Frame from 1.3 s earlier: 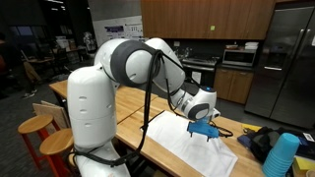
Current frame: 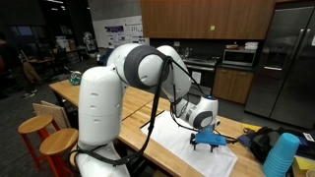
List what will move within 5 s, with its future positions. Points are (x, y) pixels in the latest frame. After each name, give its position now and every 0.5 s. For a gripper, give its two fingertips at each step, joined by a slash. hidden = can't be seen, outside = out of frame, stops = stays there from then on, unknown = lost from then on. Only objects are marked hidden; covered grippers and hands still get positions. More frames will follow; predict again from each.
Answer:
white cloth: (188, 143) (192, 143) (196, 144) (197, 145) stops
gripper: (210, 150)/(194, 148) (218, 153)/(204, 152) (217, 150)/(211, 150) (215, 148)/(215, 148) (224, 145)/(224, 145) (228, 146)/(228, 146) (228, 149)/(228, 149) (230, 150)/(230, 150) (234, 148)/(234, 148) (240, 139)/(240, 139) (241, 127)/(238, 129)

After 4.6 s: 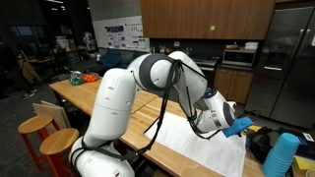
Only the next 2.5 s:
gripper: (241, 137)/(240, 137) (241, 127)/(238, 129) (239, 126)/(233, 129) (220, 114)/(207, 116) (195, 102)/(184, 101) (183, 98)/(173, 96)

